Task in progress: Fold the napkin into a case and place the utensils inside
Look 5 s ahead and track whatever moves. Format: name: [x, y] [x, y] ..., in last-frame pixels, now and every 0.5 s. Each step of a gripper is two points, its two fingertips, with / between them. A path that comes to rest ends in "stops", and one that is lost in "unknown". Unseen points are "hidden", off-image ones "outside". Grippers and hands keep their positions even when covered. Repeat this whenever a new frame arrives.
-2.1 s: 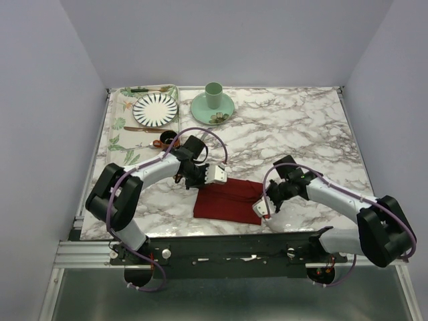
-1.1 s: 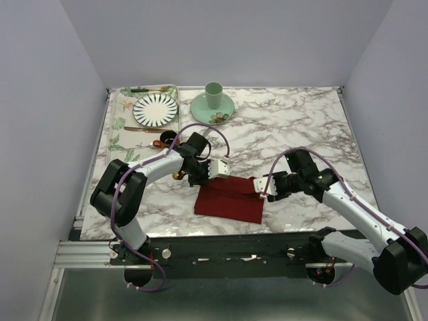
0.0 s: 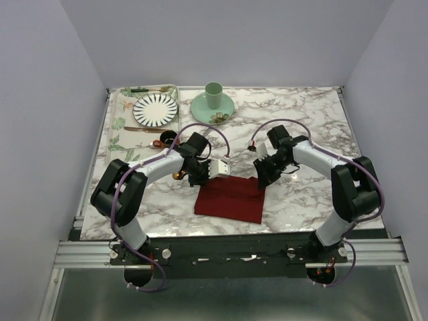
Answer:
dark red cloth napkin: [230, 199] [232, 194] [235, 187] stops
robot's left gripper: [205, 186]/[205, 186] [206, 185]/[206, 185] [204, 176]/[205, 179] [217, 176]/[218, 177] [215, 180]/[215, 180] [215, 181]/[215, 181] [216, 180]/[217, 181] [237, 161]/[242, 160] [232, 173]/[237, 169] [225, 162]/[229, 158] [222, 169]/[225, 166]
robot's right gripper: [259, 188]/[260, 187] [261, 185]/[262, 184] [263, 174]/[263, 173] [263, 174]/[263, 173] [260, 164]/[266, 162] [262, 170]/[262, 170] [263, 179]/[263, 179] stops

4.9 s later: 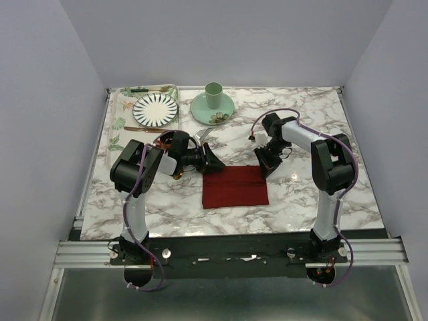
robot's left gripper: [221, 169]/[225, 165] [241, 160]/[241, 160] [251, 163]/[251, 163] [250, 166]/[250, 166] [249, 166]/[249, 166] [249, 166]/[249, 166] [248, 167]/[248, 167] [242, 163]/[245, 163] [226, 173]/[229, 172] [223, 196]/[224, 206] [225, 205]/[224, 209]
robot's right gripper: [264, 178]/[264, 178] [264, 178]/[264, 178] [264, 178]/[264, 178] [263, 178]/[266, 177] [257, 166]/[262, 165] [250, 171]/[253, 175] [251, 176]/[255, 180] [252, 176]/[256, 180] [255, 181]/[256, 182] stops

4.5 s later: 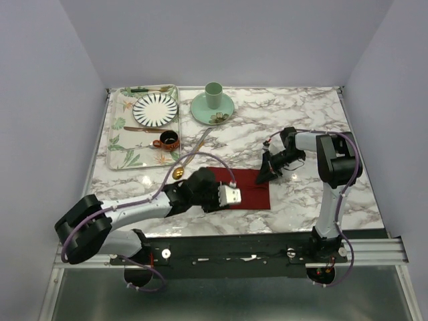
robot's left gripper: [223, 196]/[224, 206] [225, 205]/[224, 209] [227, 209]/[227, 209] [229, 200]/[229, 200] [221, 208]/[220, 217] [225, 212]/[225, 212] [230, 202]/[230, 202] [230, 192]/[230, 192] [229, 183]/[229, 183] [225, 179]/[225, 179] [224, 180]/[224, 180]

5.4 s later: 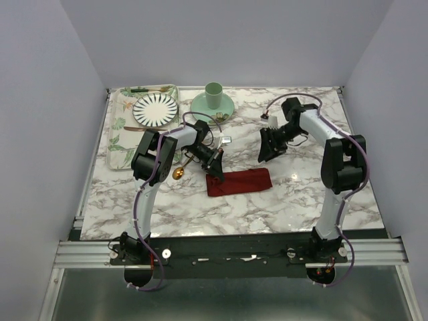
dark red cloth napkin: [239, 182] [239, 183] [238, 183] [238, 183] [238, 183] [238, 183] [237, 188] [233, 190] [231, 191] stops
robot's left gripper: [223, 180]/[223, 180] [223, 181]/[223, 181] [223, 181]/[223, 181] [223, 181]/[223, 181] [222, 181]/[222, 181] [218, 173]/[220, 174] [207, 160]/[210, 165] [209, 168]/[211, 175] [219, 178]/[220, 186] [233, 186]/[233, 193] [234, 191]/[234, 196]
robot's right gripper: [258, 161]/[265, 161] [253, 174]/[257, 168] [251, 176]/[251, 173] [251, 179]/[252, 173] [252, 179]/[252, 178] [252, 181]/[252, 181] [253, 191]/[253, 191] [247, 187]/[247, 187] [245, 190]/[245, 190] [244, 193]/[244, 193] [243, 193]/[243, 193]

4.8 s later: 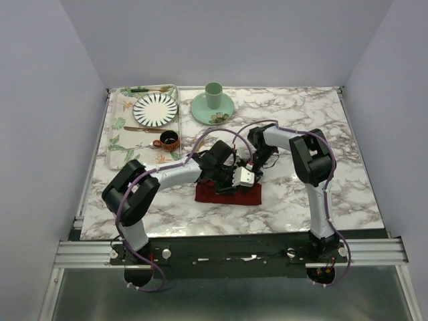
dark red cloth napkin: [229, 193] [228, 193] [228, 192] [229, 190] [230, 189] [233, 188] [236, 186] [236, 183] stops
robot's left gripper: [235, 189]/[234, 195] [234, 191]/[234, 195] [235, 192]/[235, 192] [235, 188]/[235, 188] [219, 161]/[223, 167] [227, 172]/[227, 172] [226, 174]/[227, 174] [228, 172]/[229, 172] [227, 177]/[228, 177] stops
robot's right gripper: [243, 193]/[243, 193] [243, 194]/[243, 194] [241, 194]/[243, 194] [242, 194]/[243, 194] [245, 194]/[245, 194] [249, 193]/[249, 193] [253, 188]/[253, 188] [253, 185]/[253, 185] [249, 179]/[256, 172] [239, 177]/[246, 179] [238, 180]/[243, 188]

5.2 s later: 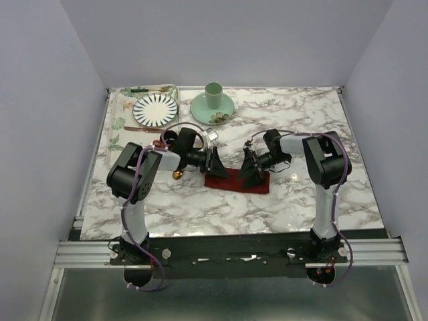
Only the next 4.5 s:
robot's left gripper: [226, 175]/[229, 174] [225, 183]/[229, 180] [224, 181]/[228, 179] [224, 182]/[227, 179] [222, 187]/[225, 187] [237, 167]/[239, 175] [256, 183]/[254, 193] [255, 185]/[252, 196] [255, 185]/[253, 193] [254, 189]/[254, 190]
robot's right gripper: [237, 179]/[243, 188] [237, 179]/[243, 188] [242, 182]/[247, 189] [247, 180]/[251, 190] [245, 195]/[250, 203] [264, 178]/[268, 181] [268, 181]/[272, 182] stops

